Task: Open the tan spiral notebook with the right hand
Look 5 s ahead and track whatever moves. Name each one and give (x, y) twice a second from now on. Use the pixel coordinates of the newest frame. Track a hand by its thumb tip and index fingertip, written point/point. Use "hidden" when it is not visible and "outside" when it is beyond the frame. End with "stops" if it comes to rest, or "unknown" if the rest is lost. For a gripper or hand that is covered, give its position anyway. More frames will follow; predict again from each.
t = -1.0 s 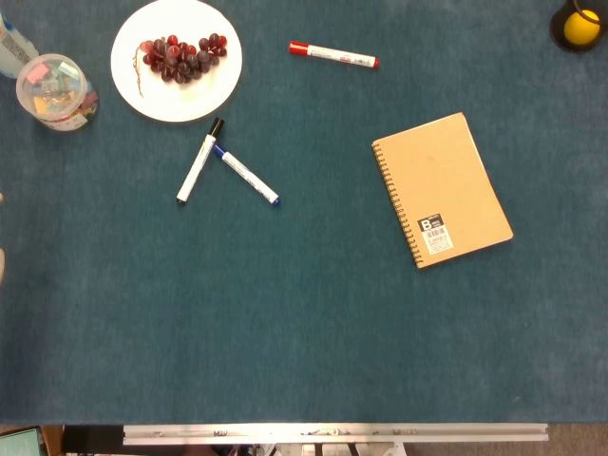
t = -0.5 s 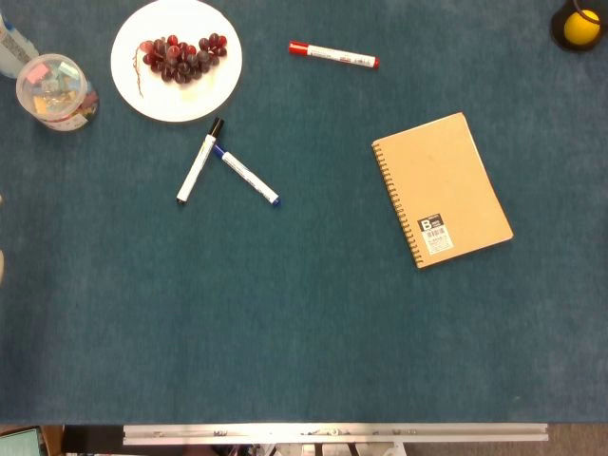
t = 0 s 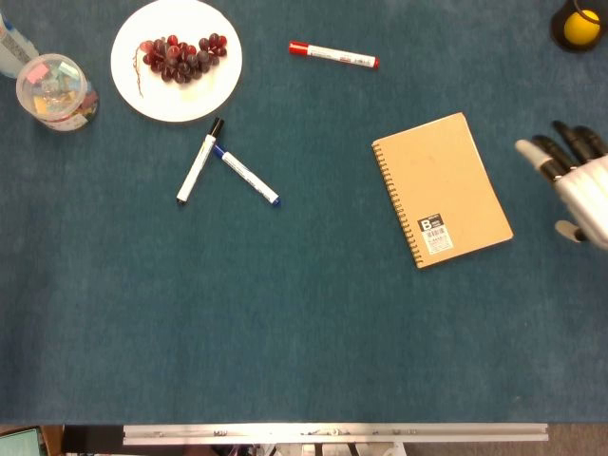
tan spiral notebook: (442, 190) (442, 190) (433, 190) (403, 196) (402, 197) (402, 197) (401, 196) (394, 193) (378, 187) (369, 185) (381, 185)
right robot hand: (558, 225)/(518, 144) (521, 217)/(477, 142) (494, 224)/(445, 160) (438, 250)/(386, 194) (465, 236)/(413, 177) (446, 218)/(410, 177) (441, 214)/(410, 177) (434, 208)/(406, 176) (421, 199)/(399, 176) (408, 190)/(397, 177) (421, 186)/(410, 175)

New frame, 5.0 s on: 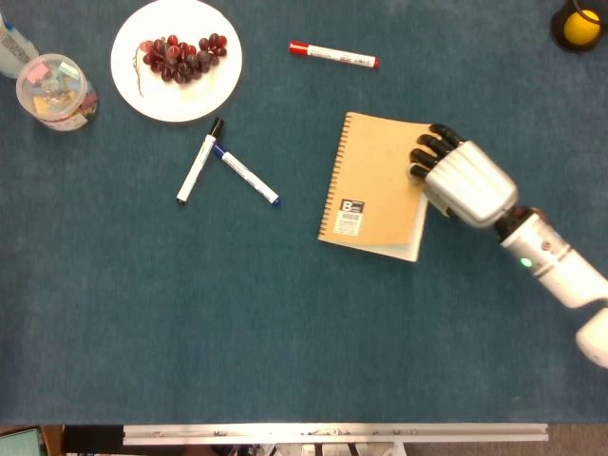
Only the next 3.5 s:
tan spiral notebook: (381, 185) (462, 196) (469, 199) (453, 199) (445, 202) stops
right robot hand: (421, 186)/(410, 175) (498, 186)/(487, 176) (456, 178)/(446, 167) (397, 174)/(373, 153) (398, 175)/(353, 126) (481, 169)/(449, 120) (577, 171)/(567, 143) outside

